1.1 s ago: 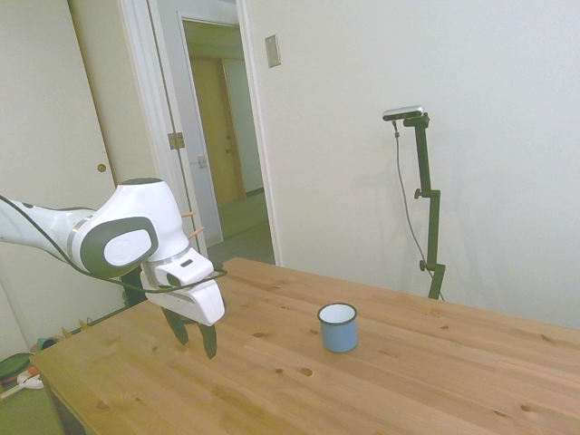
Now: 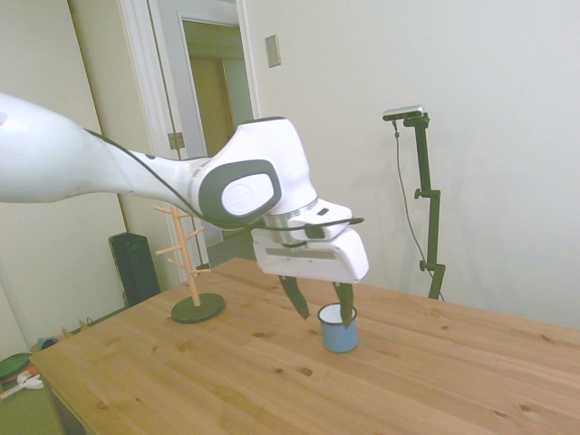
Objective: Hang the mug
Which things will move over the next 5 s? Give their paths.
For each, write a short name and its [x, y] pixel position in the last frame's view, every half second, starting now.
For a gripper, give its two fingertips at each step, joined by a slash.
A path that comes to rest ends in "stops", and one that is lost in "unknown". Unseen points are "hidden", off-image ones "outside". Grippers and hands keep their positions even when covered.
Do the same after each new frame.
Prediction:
blue enamel mug: [338, 328] [338, 328] [338, 328] [338, 328] [336, 327] [336, 326] [335, 326] [323, 317] [295, 298] [237, 279] [212, 246]
gripper: [349, 319]/[312, 312] [390, 291]/[353, 290] [382, 302]/[347, 302] [370, 312]/[336, 313] [368, 321]/[336, 321] [367, 322]/[337, 322] [359, 326]/[343, 326] [349, 325]/[348, 325] [308, 298]/[308, 298] [253, 283]/[253, 283] [227, 249]/[227, 249]

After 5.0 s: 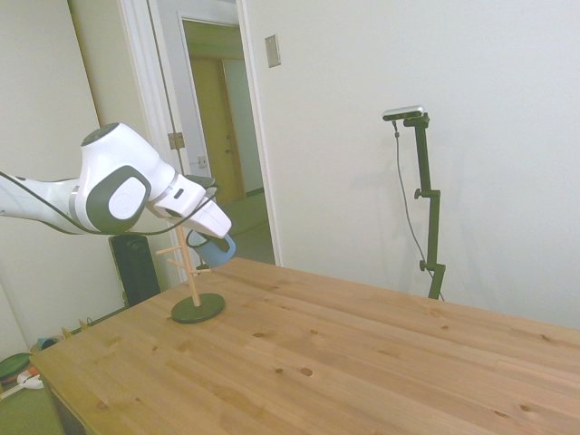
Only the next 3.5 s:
blue enamel mug: [212, 246] [198, 232] [192, 231] [189, 233] [187, 235] [187, 236] stops
gripper: [227, 249]/[227, 249] [211, 233]/[211, 233] [206, 230]/[206, 230] [203, 234]/[203, 234] [199, 237]/[199, 237] [198, 241]/[198, 241] [200, 244]/[197, 244] unknown

